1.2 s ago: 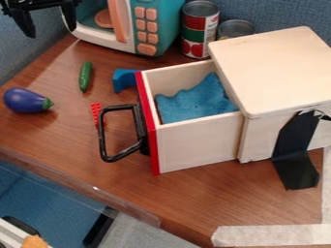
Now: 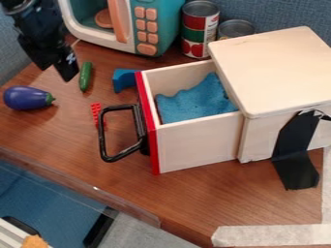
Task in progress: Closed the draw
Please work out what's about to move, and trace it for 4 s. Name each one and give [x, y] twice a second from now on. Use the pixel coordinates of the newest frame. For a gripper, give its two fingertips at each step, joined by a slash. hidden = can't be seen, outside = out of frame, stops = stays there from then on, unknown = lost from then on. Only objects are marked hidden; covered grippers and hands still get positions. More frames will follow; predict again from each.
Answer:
wooden drawer with red front: [185, 117] [185, 117] [185, 117] [185, 117] [185, 117] [197, 115] [216, 112] [236, 108] [255, 105]
black robot gripper: [44, 69]/[69, 81] [50, 88]/[71, 104] [56, 107]/[72, 128] [62, 126]/[74, 151] [75, 135]/[85, 163] [94, 142]/[103, 170] [114, 139]/[124, 166] [133, 133]/[145, 160] [153, 127]/[166, 153]

